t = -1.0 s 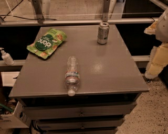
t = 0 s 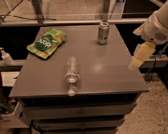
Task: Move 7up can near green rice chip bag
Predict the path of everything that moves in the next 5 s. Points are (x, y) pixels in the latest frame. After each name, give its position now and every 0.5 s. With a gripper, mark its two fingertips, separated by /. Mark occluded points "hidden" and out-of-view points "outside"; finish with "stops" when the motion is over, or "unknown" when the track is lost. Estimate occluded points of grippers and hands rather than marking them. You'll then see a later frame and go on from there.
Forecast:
silver 7up can: (103, 33) (103, 33) (103, 33) (103, 33) (103, 33) (103, 33) (102, 34) (100, 33) (99, 32) (91, 32) (80, 34)
robot gripper: (132, 68)/(134, 32) (123, 61)/(128, 31) (116, 53)/(125, 29) (112, 48)/(122, 28) (109, 47)/(118, 27) (104, 43)/(112, 26) (100, 40)/(107, 28) (98, 38)/(103, 29) (97, 35)/(101, 29) (89, 36)/(93, 28) (79, 38)/(83, 29)

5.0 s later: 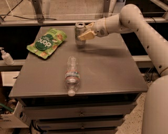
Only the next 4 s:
silver 7up can: (80, 34) (71, 34) (66, 35) (65, 37) (64, 38) stops
robot gripper: (79, 38)/(83, 29) (70, 39)/(73, 29) (65, 40)/(67, 31) (64, 41)/(66, 32) (64, 43)/(66, 32) (64, 46)/(67, 31) (65, 49)/(67, 30) (71, 48)/(76, 26) (82, 41)/(90, 21)

